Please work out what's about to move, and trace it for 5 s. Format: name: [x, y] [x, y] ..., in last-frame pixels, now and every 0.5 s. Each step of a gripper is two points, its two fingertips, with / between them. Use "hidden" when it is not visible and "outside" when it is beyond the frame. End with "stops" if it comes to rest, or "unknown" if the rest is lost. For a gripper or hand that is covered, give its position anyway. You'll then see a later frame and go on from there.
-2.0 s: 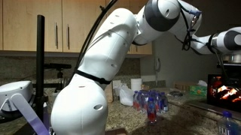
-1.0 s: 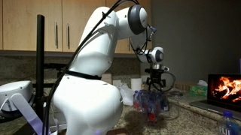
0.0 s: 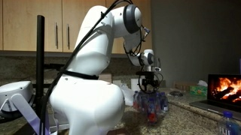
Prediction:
Fiji water bottle with blue cap: [152, 112] [152, 112] [152, 112] [152, 112] [152, 111] [153, 109] [156, 104] [161, 104] [179, 104] [192, 110] [201, 117]
gripper: [154, 93]/[146, 91] [154, 97]/[146, 95] [155, 100]/[147, 98] [154, 102]/[150, 101] [153, 102]/[150, 101] [156, 100]/[153, 98] [158, 94]/[155, 93] [161, 95]/[159, 93] [180, 95]/[177, 93] [195, 98]/[193, 96] [202, 105]/[199, 103]

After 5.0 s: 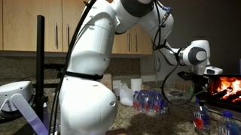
Fiji water bottle with blue cap: [201, 117] [203, 119] [207, 121] [209, 123] [209, 125] [209, 126] stops
gripper: [202, 105]/[199, 103] [204, 107]/[201, 105] [209, 108]/[206, 106] [209, 111]/[206, 108] [209, 111]/[206, 108] [210, 114]/[207, 111] [213, 112]/[210, 110] [213, 113]/[209, 111] [213, 114]/[209, 111] [215, 111]/[206, 106] [210, 97]/[202, 92]

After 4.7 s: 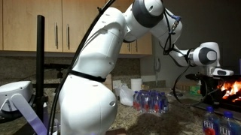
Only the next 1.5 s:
gripper: [215, 108]/[206, 103] [201, 91]/[194, 87] [168, 89]/[165, 86] [157, 93]/[156, 89]

